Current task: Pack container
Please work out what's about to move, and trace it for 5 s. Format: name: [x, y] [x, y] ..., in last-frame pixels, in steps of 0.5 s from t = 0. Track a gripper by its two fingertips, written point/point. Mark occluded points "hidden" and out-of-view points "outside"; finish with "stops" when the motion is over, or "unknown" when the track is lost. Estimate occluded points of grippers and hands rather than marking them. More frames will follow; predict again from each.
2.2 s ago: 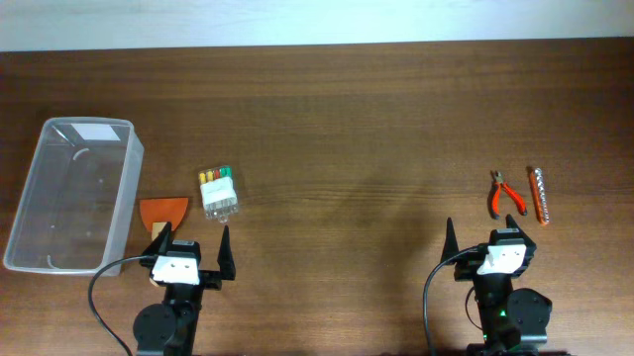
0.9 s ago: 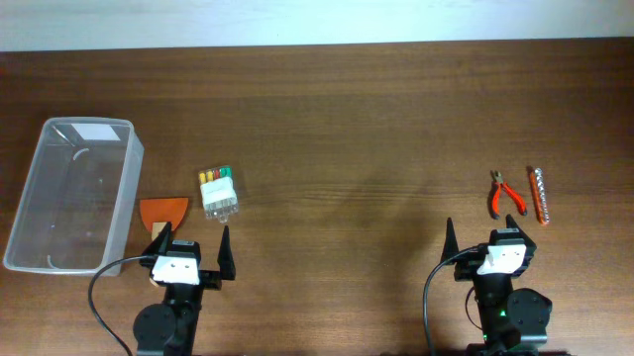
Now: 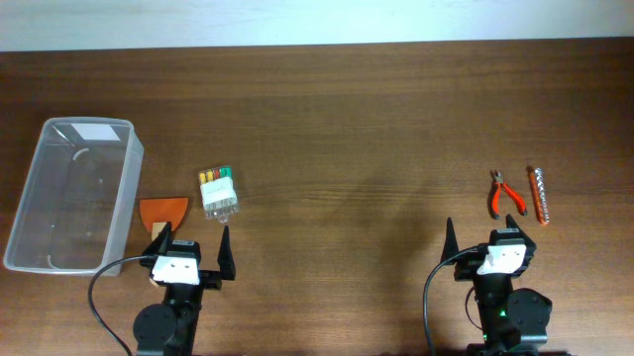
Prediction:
clear plastic container: [75, 195] [75, 195] [75, 195] [75, 195] [75, 195] [75, 195] [75, 195] [78, 190] [82, 184] [122, 168] [186, 144]
robot's left gripper: [171, 224]/[224, 228] [171, 224]/[224, 228] [154, 225]/[208, 220] [105, 205]/[164, 185] [82, 262]/[120, 215] [53, 294]/[71, 239] [62, 284]/[80, 235] [73, 283]/[89, 242] [79, 267]/[83, 258] [82, 257]/[82, 256] [70, 228]/[71, 227]
robot's right gripper: [451, 220]/[505, 217] [451, 220]/[505, 217] [452, 212]/[503, 210] [443, 202]/[492, 200] [434, 184]/[483, 187] [434, 176]/[482, 182] [435, 181]/[483, 188] [435, 183]/[483, 190] [435, 183]/[483, 190] [435, 183]/[483, 190] [442, 185]/[493, 189]

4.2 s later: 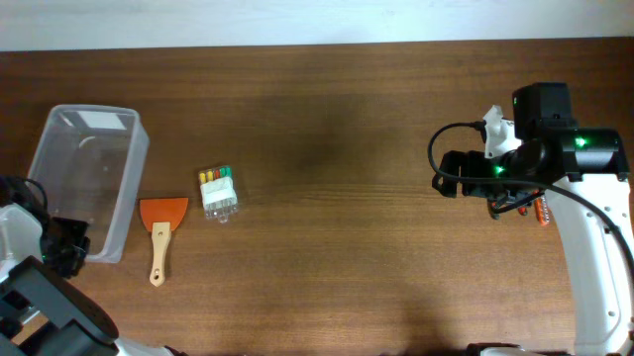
clear plastic container: [83, 182] [148, 158] [212, 134] [299, 129] [327, 181] [330, 202] [326, 205] stops
robot's left gripper: [80, 263]/[81, 259] [81, 253]/[82, 252] [77, 190]/[78, 189] [219, 161]/[220, 160] [257, 192]/[258, 192] [250, 211]/[251, 211] [227, 216]/[262, 218] [222, 167]/[263, 169] [123, 151]/[184, 141] [111, 155]/[172, 145] [112, 155]/[172, 145]
robot's right gripper: [435, 183]/[483, 190] [436, 185]/[485, 190] [455, 176]/[509, 182] [518, 174]/[576, 197] [520, 176]/[578, 199] [520, 177]/[577, 200] [520, 177]/[577, 200] [510, 176]/[562, 195] [477, 182]/[477, 182] [438, 190]/[438, 190] [417, 191]/[418, 191]

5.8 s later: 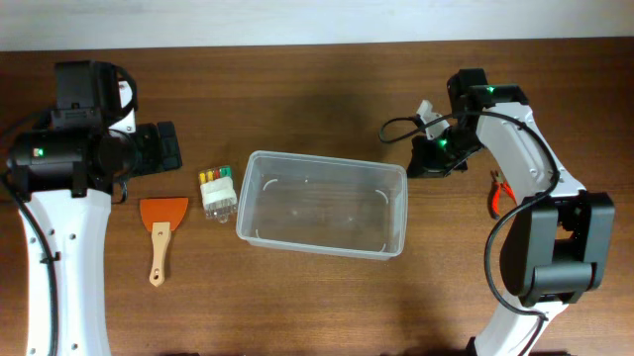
robot's right gripper: [408, 174]/[409, 174] [400, 165]/[402, 165] [405, 157]/[405, 157] [379, 178]/[379, 178] [379, 184]/[379, 184] [378, 177]/[378, 177] [373, 165]/[396, 155] [510, 112]/[570, 129] [478, 177]/[526, 193] [465, 194]/[508, 210] [461, 196]/[503, 209]

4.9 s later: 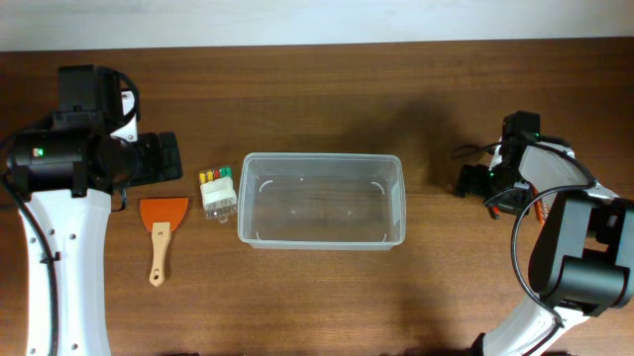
red-handled pliers: [506, 196] [503, 195] [497, 193] [495, 192] hidden hidden hidden [335, 211] stops
robot's right gripper: [461, 196]/[503, 209] [470, 199]/[493, 206] [479, 201]/[483, 203] [478, 202]/[479, 203] [463, 165]/[464, 165] [360, 186]/[361, 185] [341, 226]/[343, 219] [344, 218]/[355, 195] [550, 110]/[618, 110] [562, 154]/[613, 164] [531, 176]/[575, 185]

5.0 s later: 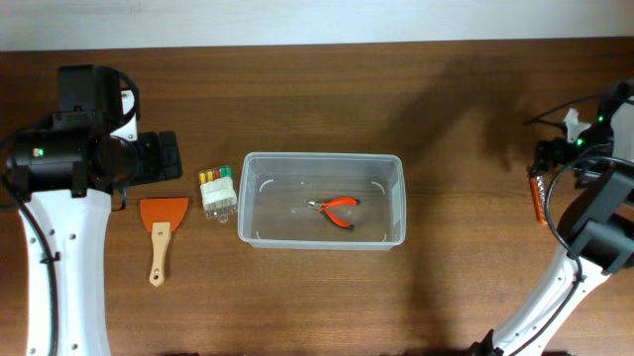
orange socket rail: [539, 196] [539, 196] [539, 196] [541, 197] [535, 196] [517, 186] [452, 194] [386, 201] [348, 206] [352, 207] [353, 206]
robot's right gripper: [531, 176]/[575, 185] [523, 191]/[565, 201] [521, 192]/[564, 201] [536, 195]/[546, 197] [538, 195]/[541, 196] [521, 173]/[524, 174] [402, 115]/[404, 112] [343, 186]/[344, 182] [349, 213]/[350, 210] [344, 231]/[354, 198] [337, 125]/[374, 85]

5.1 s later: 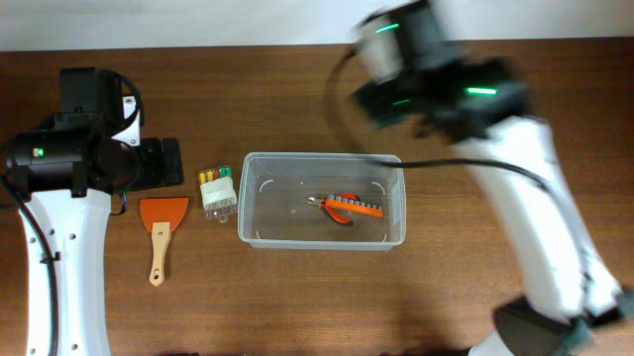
orange scraper with wooden handle: [161, 235] [161, 235] [161, 235] [161, 235] [161, 235] [161, 235] [161, 235] [162, 235] [163, 233] [163, 233] [154, 219]
robot's left gripper: [116, 172]/[177, 164] [108, 189]/[172, 180] [133, 231]/[189, 222] [133, 256]/[180, 237] [143, 261]/[187, 245] [144, 260]/[189, 247] [153, 258]/[180, 251] [156, 258]/[177, 252] [163, 256]/[171, 254] [162, 256]/[170, 254] [137, 183]/[146, 182]
robot's right gripper: [373, 94]/[423, 57] [534, 120]/[604, 123] [516, 192]/[575, 205] [510, 195]/[568, 208] stops

